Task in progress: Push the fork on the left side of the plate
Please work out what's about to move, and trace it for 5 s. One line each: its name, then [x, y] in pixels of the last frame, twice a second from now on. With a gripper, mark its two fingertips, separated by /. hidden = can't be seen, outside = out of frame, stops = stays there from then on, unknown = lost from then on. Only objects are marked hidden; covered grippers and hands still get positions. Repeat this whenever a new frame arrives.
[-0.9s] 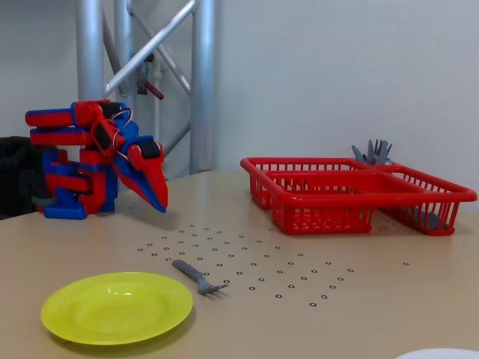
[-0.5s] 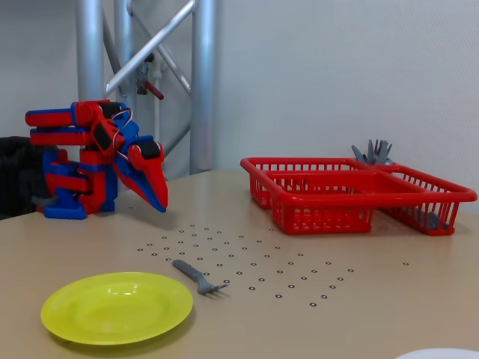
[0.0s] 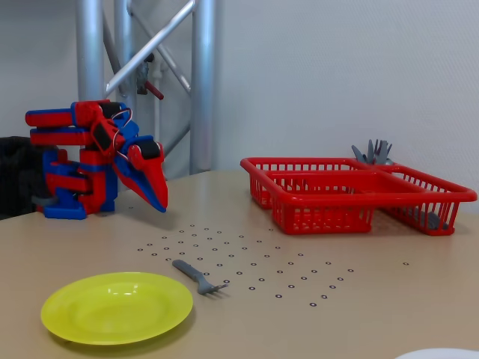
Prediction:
gray plastic fork: [198, 277] [198, 277] [198, 277] [198, 277] [198, 277] [198, 277] [198, 277] [198, 278] [193, 279] [190, 280] [189, 282]
gripper: [168, 215]/[168, 215] [168, 215]/[168, 215] [170, 215]/[170, 215] [190, 209]/[190, 209] [234, 227]/[234, 227] [222, 236]/[222, 236] [213, 245]/[213, 246] [201, 267]/[201, 267] [189, 271]/[188, 271] [178, 276]/[177, 276] [170, 278]/[170, 278]

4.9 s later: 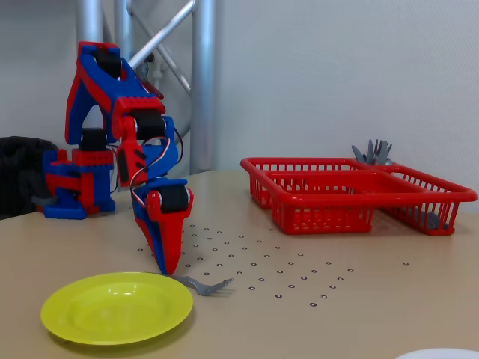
gray plastic fork: [189, 282] [189, 282] [189, 282] [189, 282] [184, 286] [179, 288] stops
gripper: [171, 278]/[171, 278] [187, 274]/[187, 274] [200, 278]/[200, 278] [203, 279]/[203, 279] [199, 284]/[199, 284] [205, 280]/[205, 280] [218, 194]/[218, 194] [215, 169]/[215, 169] [201, 180]/[201, 180] [193, 189]/[193, 189] [176, 210]/[176, 210]

